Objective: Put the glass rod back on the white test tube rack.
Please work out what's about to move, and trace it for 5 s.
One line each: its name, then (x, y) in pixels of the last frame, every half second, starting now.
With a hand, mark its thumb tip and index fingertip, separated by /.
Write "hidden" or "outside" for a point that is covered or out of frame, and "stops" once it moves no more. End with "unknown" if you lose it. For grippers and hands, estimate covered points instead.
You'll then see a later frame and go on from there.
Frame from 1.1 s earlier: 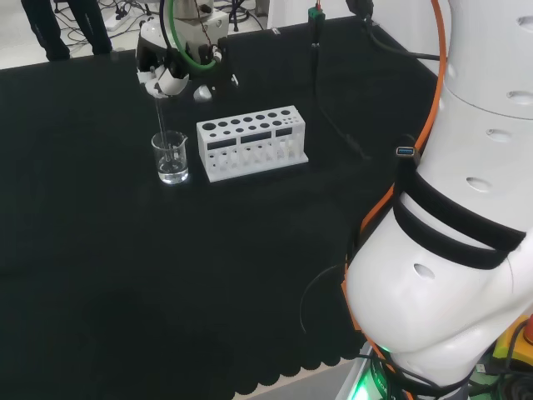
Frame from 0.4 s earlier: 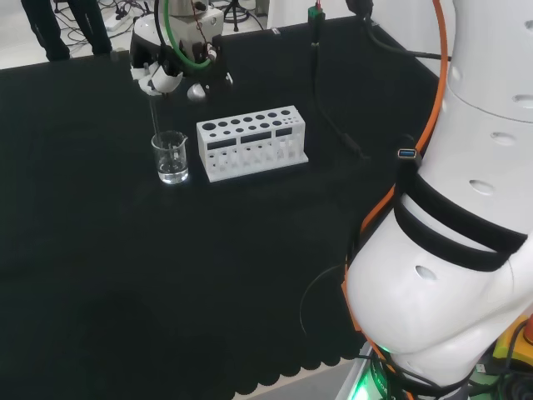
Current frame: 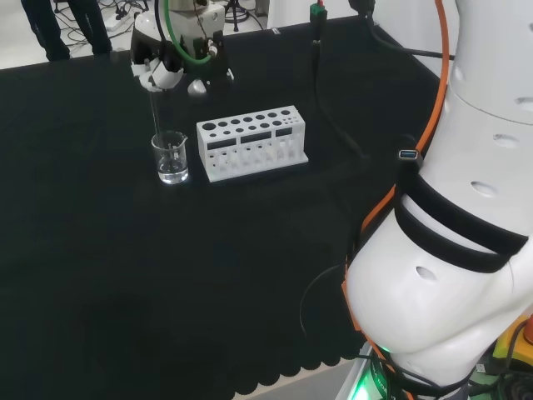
glass rod: (155, 108) (160, 97) (169, 86) (188, 65) (223, 45) (238, 43) (248, 44) (254, 48) (256, 52) (256, 57) (257, 62)
five-fingered robot hand: (148, 84)/(142, 71) (153, 69)/(147, 56) (163, 57)/(157, 44) (184, 36)/(179, 22) (219, 16)/(215, 2) (235, 13)/(232, 0) (245, 14)/(242, 1) (251, 18)/(247, 4) (253, 24)/(250, 10) (253, 29)/(249, 15) (254, 34)/(251, 20)

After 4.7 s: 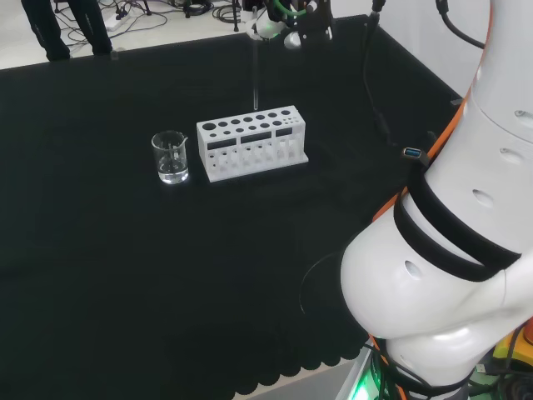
glass rod: (255, 59) (259, 63) (257, 65) (259, 69) (261, 74) (260, 81) (255, 87) (255, 92) (256, 99) stops
five-fingered robot hand: (252, 31)/(249, 17) (256, 36)/(252, 22) (254, 38)/(251, 24) (256, 41)/(253, 27) (258, 47)/(255, 33) (256, 55)/(252, 42) (251, 61)/(246, 48) (249, 66)/(245, 53) (251, 74)/(246, 61) (253, 78)/(248, 64) (256, 78)/(249, 58)

